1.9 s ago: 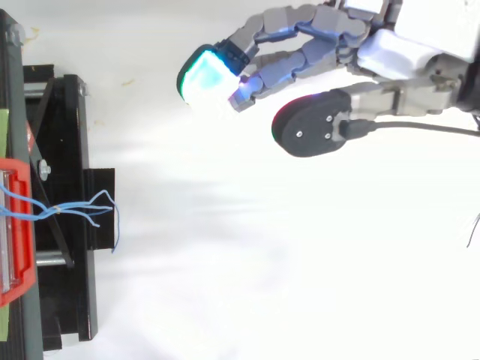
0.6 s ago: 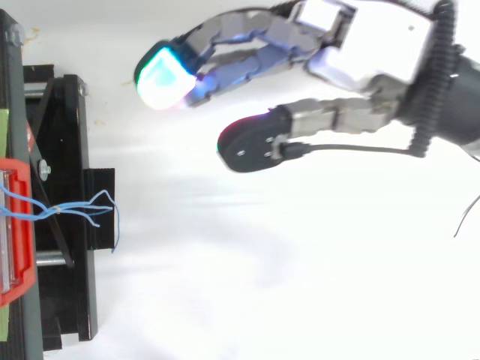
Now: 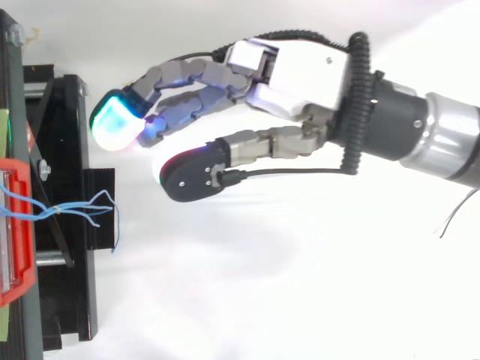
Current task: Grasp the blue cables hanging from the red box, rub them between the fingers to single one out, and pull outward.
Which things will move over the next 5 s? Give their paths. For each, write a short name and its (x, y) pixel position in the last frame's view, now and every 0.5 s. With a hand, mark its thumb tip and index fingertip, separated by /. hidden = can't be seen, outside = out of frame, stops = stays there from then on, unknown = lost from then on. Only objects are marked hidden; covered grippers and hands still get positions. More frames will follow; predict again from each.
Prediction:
bundle of blue cables: (60, 211) (60, 211) (60, 211) (59, 212) (65, 222) (70, 226) (72, 231) (69, 228) (65, 224) (61, 220) (61, 218)
robot hand with glowing fingertips: (157, 179)/(109, 146) (142, 198)/(92, 165) (132, 210)/(81, 178) (103, 208)/(58, 187) (95, 221)/(55, 203) (92, 231)/(55, 214) (88, 246)/(52, 224) (91, 254)/(53, 230) (94, 259)/(55, 233) (97, 261)/(55, 235) (95, 254)/(52, 230)

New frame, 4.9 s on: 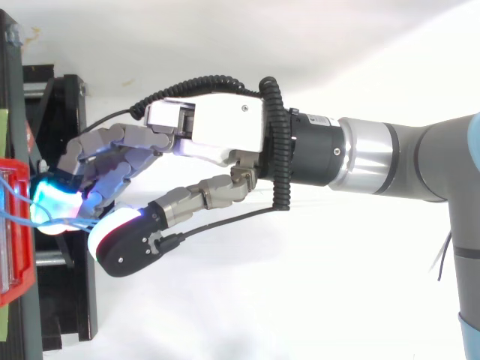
bundle of blue cables: (60, 220) (66, 214) (75, 212) (93, 222) (99, 207) (111, 201) (106, 203) (103, 208) (103, 224) (104, 224) (105, 218)
robot hand with glowing fingertips: (94, 254)/(51, 231) (101, 251)/(54, 227) (107, 249)/(57, 224) (108, 249)/(62, 225) (122, 237)/(86, 213) (140, 224)/(115, 198) (130, 241)/(104, 205) (120, 257)/(93, 220) (113, 285)/(89, 255) (106, 288)/(89, 259) (102, 275)/(90, 251)

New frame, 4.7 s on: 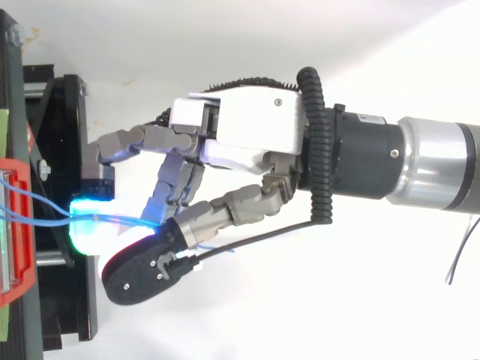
robot hand with glowing fingertips: (103, 280)/(90, 253) (102, 273)/(90, 249) (101, 265)/(89, 246) (98, 258)/(90, 243) (92, 249)/(91, 242) (98, 259)/(92, 244) (95, 257)/(92, 245) (88, 247)/(92, 243) (94, 258)/(90, 248) (86, 246)/(90, 250) (85, 250)/(90, 250)

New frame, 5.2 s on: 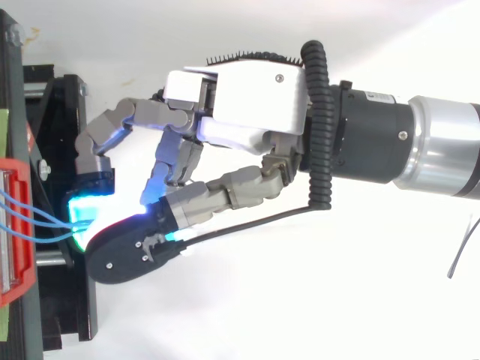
bundle of blue cables: (105, 222) (104, 223) (104, 225) (106, 223) (110, 235) (114, 251) (132, 250) (126, 246) (129, 241) (133, 237) (135, 233)
robot hand with glowing fingertips: (87, 256)/(91, 250) (86, 255)/(88, 252) (85, 253)/(86, 253) (90, 247)/(95, 249) (115, 262)/(113, 255) (145, 283)/(133, 263) (131, 262)/(136, 262) (137, 274)/(136, 261) (150, 267)/(151, 256) (163, 259)/(167, 251) (171, 251)/(176, 244)

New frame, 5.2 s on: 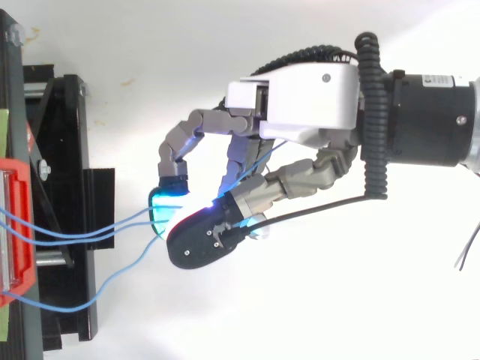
bundle of blue cables: (133, 233) (132, 236) (127, 237) (137, 236) (140, 237) (139, 235) (140, 233) (142, 229) (144, 228) stops
robot hand with glowing fingertips: (167, 245)/(171, 238) (157, 248)/(154, 236) (172, 263)/(156, 243) (163, 258)/(155, 241) (147, 235)/(154, 237) (146, 237)/(151, 237) (153, 247)/(149, 238) (168, 259)/(150, 240) (166, 260)/(150, 240) (155, 253)/(149, 240) (156, 250)/(151, 238)

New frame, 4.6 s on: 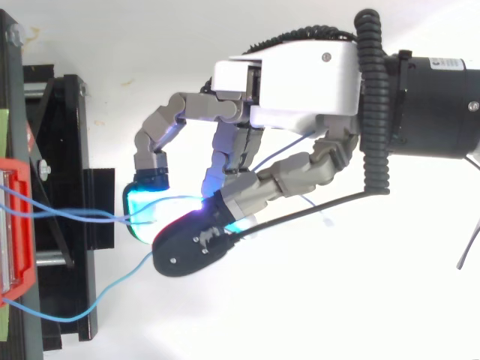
bundle of blue cables: (145, 227) (144, 227) (144, 226) (143, 226) (143, 224) (143, 222) (142, 223) (136, 222) (134, 220) stops
robot hand with glowing fingertips: (153, 251)/(149, 240) (156, 250)/(151, 238) (160, 249)/(154, 236) (163, 248)/(157, 233) (159, 243)/(157, 232) (157, 240)/(158, 230) (161, 241)/(158, 229) (166, 250)/(155, 229) (154, 234)/(153, 225) (155, 227)/(153, 221) (171, 229)/(153, 217)

